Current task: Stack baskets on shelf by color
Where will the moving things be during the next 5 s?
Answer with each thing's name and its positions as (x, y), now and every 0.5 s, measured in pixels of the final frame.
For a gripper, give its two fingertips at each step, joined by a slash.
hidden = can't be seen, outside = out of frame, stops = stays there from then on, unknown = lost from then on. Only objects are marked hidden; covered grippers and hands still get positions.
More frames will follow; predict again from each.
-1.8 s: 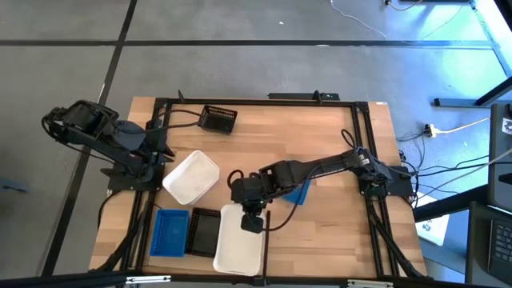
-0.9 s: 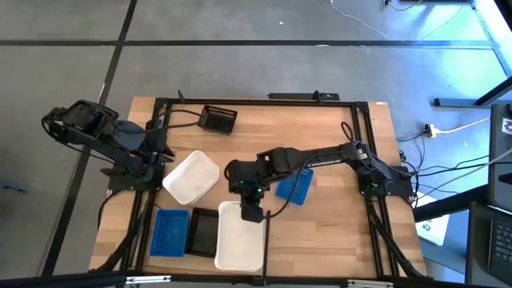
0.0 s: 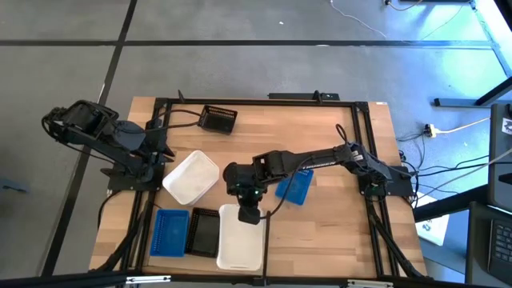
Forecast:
robot's left gripper: (175, 157)/(174, 161) (175, 157)/(174, 161) (175, 157)/(174, 161) (175, 157)/(174, 161) (174, 156)/(174, 160) (171, 139)/(173, 141) (172, 124)/(174, 126) (185, 126)/(188, 128) (184, 143)/(187, 145) (185, 151)/(188, 153) (187, 156)/(190, 157)
robot's right gripper: (241, 210)/(241, 209) (242, 214)/(242, 211) (244, 214)/(245, 211) (244, 211)/(244, 209) (247, 187)/(248, 183) (279, 145)/(281, 141) (286, 138)/(288, 135) (292, 128)/(294, 125) (294, 129)/(294, 126) (300, 122)/(301, 119) (300, 122)/(301, 119)

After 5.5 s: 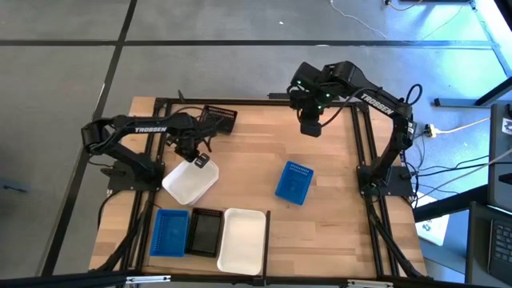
white plastic basket: (191, 178) (187, 169) (191, 163) (196, 161) (199, 159) stops
robot's left gripper: (188, 159)/(191, 161) (197, 152)/(197, 152) (213, 156)/(213, 156) (217, 164)/(217, 164) (223, 163)/(222, 164) (226, 164)/(224, 166) (226, 164)/(224, 165) (226, 163)/(225, 165) (220, 150)/(219, 152) (202, 132)/(203, 134) (194, 131)/(195, 133)
robot's right gripper: (300, 122)/(301, 119) (299, 121)/(299, 118) (297, 120)/(298, 117) (297, 120)/(297, 117) (296, 120)/(296, 116) (295, 119)/(296, 116) (295, 120)/(296, 116) (292, 123)/(293, 120) (291, 123)/(291, 119) (256, 122)/(256, 119) (229, 146)/(230, 144)

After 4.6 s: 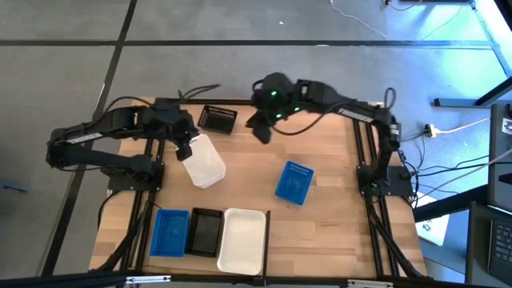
robot's right gripper: (247, 126)/(248, 123) (226, 150)/(227, 148) (221, 152)/(223, 151) (220, 154)/(221, 152) (220, 156)/(222, 155) (218, 157)/(219, 156) (218, 155)/(220, 154) (218, 160)/(220, 159) (217, 159)/(219, 157) (219, 159)/(219, 158) (226, 157)/(226, 157)

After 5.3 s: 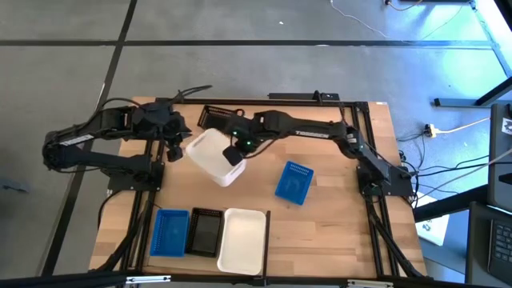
white plastic basket: (242, 242) (242, 242) (242, 242) (242, 242) (242, 242) (244, 240) (249, 236) (253, 234) (253, 233) (253, 232) (249, 231)
white plastic basket: (216, 157) (228, 161) (239, 166) (246, 198) (252, 226) (256, 227) (252, 224) (248, 224) (243, 230) (239, 234) (237, 233)
robot's left gripper: (192, 131)/(193, 134) (189, 129)/(189, 131) (189, 130)/(190, 133) (190, 148)/(189, 150) stops
robot's right gripper: (237, 151)/(237, 151) (259, 146)/(259, 146) (263, 168)/(263, 168) (269, 205)/(269, 205) (275, 235)/(275, 235) (280, 236)/(280, 236) (275, 231)/(275, 231) (272, 227)/(275, 227) (270, 222)/(273, 222) (291, 218)/(294, 217) (294, 232)/(296, 231)

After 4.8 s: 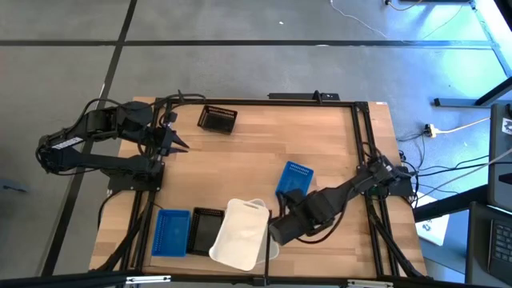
white plastic basket: (253, 232) (243, 230) stops
robot's left gripper: (190, 148)/(189, 150) (190, 147)/(189, 150) (190, 147)/(189, 150) (187, 150)/(187, 153) (184, 159)/(183, 162) (183, 161)/(182, 164) stops
robot's right gripper: (293, 225)/(296, 224) (282, 236)/(284, 236) (277, 236)/(280, 235) (272, 219)/(275, 217) (264, 201)/(265, 199) (254, 182)/(256, 180) (249, 193)/(251, 190) (247, 198)/(248, 196) (247, 203)/(248, 201) stops

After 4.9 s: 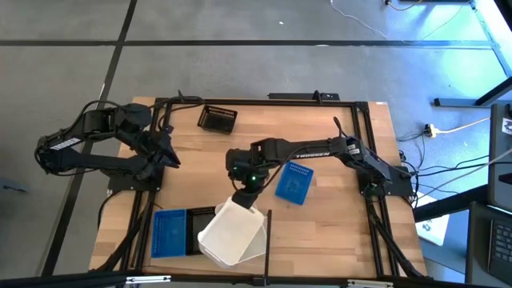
white plastic basket: (241, 230) (243, 229) (245, 227) (245, 221) (244, 217) (242, 223) (241, 227) stops
white plastic basket: (231, 232) (234, 231) (240, 222) (245, 216) (248, 212) (245, 221) (243, 226) stops
robot's right gripper: (245, 206)/(247, 204) (244, 203)/(244, 203) (245, 193)/(245, 193) (245, 179)/(245, 179) (248, 183)/(247, 182) (248, 188)/(248, 185) (248, 195)/(248, 193) (235, 191)/(234, 188) (223, 202)/(221, 199) (225, 204)/(224, 202) (227, 191)/(226, 188)

